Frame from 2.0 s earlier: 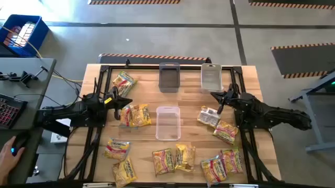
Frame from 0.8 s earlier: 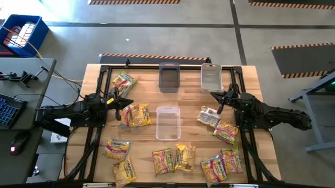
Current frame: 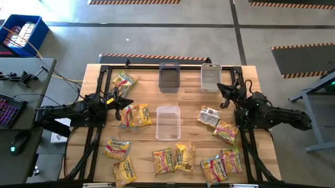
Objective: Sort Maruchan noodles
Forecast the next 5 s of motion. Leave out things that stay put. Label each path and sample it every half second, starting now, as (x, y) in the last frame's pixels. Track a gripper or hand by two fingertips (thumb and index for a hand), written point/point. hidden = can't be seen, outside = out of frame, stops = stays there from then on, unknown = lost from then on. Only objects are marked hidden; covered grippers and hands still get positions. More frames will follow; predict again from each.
blue-edged Maruchan noodle packet: (214, 171) (214, 171) (214, 171) (214, 171) (214, 171) (214, 171) (214, 170) (210, 162) (205, 157) stops
robot's right gripper: (217, 84)/(217, 84) (203, 92)/(203, 92) (195, 110)/(195, 110) (205, 154)/(206, 154) (216, 167)/(222, 165) (215, 164)/(221, 162) (212, 161)/(216, 160) (207, 149)/(207, 149) (207, 137)/(208, 136) (206, 160)/(211, 156) (209, 156)/(216, 152)

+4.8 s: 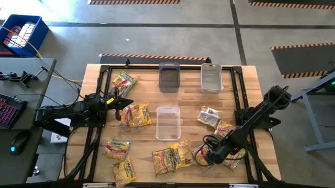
blue-edged Maruchan noodle packet: (205, 157) (205, 157) (204, 157) (203, 157) (202, 145) (200, 133) (202, 108) (206, 74) (209, 67) stops
robot's right gripper: (209, 158)/(215, 153) (207, 158)/(213, 153) (208, 157)/(213, 153) (208, 154)/(209, 153) (207, 148)/(207, 148) (206, 134)/(206, 134) (206, 103)/(206, 103) (210, 67)/(210, 67) (212, 59)/(212, 59) (214, 60)/(214, 60) (214, 61)/(214, 61)

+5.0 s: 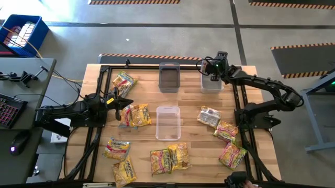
hand on the right: (243, 186)/(246, 181) (241, 185)/(244, 180) (238, 183)/(240, 178) (237, 183)/(240, 177) (237, 183)/(241, 178) (236, 183)/(242, 179) outside outside outside outside outside
robot's left gripper: (134, 101)/(134, 101) (134, 101)/(134, 101) (134, 101)/(134, 101) (134, 101)/(134, 101) (134, 101)/(134, 101) (134, 101)/(134, 101) (134, 101)/(134, 101) (134, 101)/(134, 101) (133, 100)/(133, 101) (134, 99)/(134, 99) (141, 100)/(141, 100)
robot's right gripper: (214, 61)/(214, 61) (212, 62)/(212, 62) (209, 64)/(209, 64) (211, 64)/(211, 64) (211, 67)/(211, 66) (212, 67)/(213, 61) (210, 76)/(210, 75) (196, 85)/(196, 85) (195, 95)/(195, 95) stops

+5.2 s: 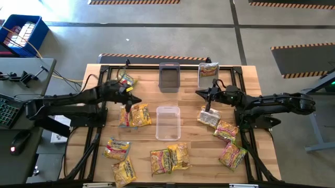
yellow Maruchan noodle packet: (140, 115) (140, 115) (140, 116) (139, 116) (143, 109) (152, 96) (158, 86) (159, 79) (159, 78) (159, 77) (160, 74)
robot's left gripper: (141, 101)/(141, 101) (142, 104)/(143, 106) (143, 104)/(145, 109) (143, 110)/(143, 113) (144, 104)/(144, 105) (152, 89)/(152, 89) (155, 80)/(155, 80) (156, 75)/(156, 75) (156, 75)/(156, 75) (156, 72)/(156, 72) (156, 72)/(156, 72)
robot's right gripper: (195, 91)/(195, 91) (197, 87)/(197, 87) (198, 86)/(198, 86) (198, 87)/(198, 87) (198, 84)/(198, 84) (191, 84)/(192, 82) (171, 86)/(172, 79) (160, 81)/(161, 74) (160, 74)/(162, 66) (161, 79)/(161, 73) (160, 78)/(160, 76)

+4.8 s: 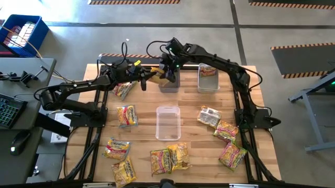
yellow Maruchan noodle packet: (159, 76) (162, 70) (166, 65) (168, 66) (170, 66) (170, 67) (171, 68) (172, 67) (174, 66) (176, 65) (177, 66)
hand on the right: outside (186, 185)/(186, 179) (189, 179)/(189, 173) (188, 173)/(189, 167) (187, 169)/(188, 163) (186, 169)/(187, 163) (184, 167)/(187, 161) (188, 168)/(191, 163) (192, 169)/(194, 164) (193, 171)/(195, 166) (192, 172)/(194, 167)
robot's left gripper: (156, 72)/(156, 72) (156, 72)/(157, 74) (153, 76)/(154, 79) stops
robot's right gripper: (160, 78)/(160, 75) (163, 73)/(163, 71) (171, 65)/(171, 63) (172, 66)/(172, 64) (173, 65)/(173, 63) (174, 67)/(174, 65) (173, 68)/(173, 64) (174, 65)/(175, 63) (176, 63)/(176, 63) (179, 61)/(179, 61) (179, 64)/(179, 64)

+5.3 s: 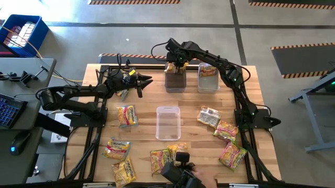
hand on the right: (191, 172)/(194, 167) (192, 172)/(195, 166) (191, 174)/(194, 168) (189, 175)/(192, 169) (187, 174)/(190, 168) (187, 176)/(192, 170) (188, 178)/(197, 173) outside outside outside outside
robot's left gripper: (152, 78)/(153, 80) (152, 78)/(153, 80) (152, 78)/(153, 80) (152, 78)/(153, 81) (152, 78)/(153, 81) (152, 78)/(153, 81) (152, 79)/(153, 82) (152, 83)/(152, 83) (153, 84)/(153, 84) (152, 85)/(152, 85) (152, 88)/(152, 89)
robot's right gripper: (177, 63)/(177, 63) (178, 60)/(178, 60) (180, 58)/(180, 58) (179, 63)/(179, 63) (175, 64)/(175, 64) (175, 66)/(176, 62) (183, 66)/(183, 66) (193, 81)/(193, 81) (186, 81)/(186, 81) (187, 74)/(187, 74) (181, 78)/(181, 78)

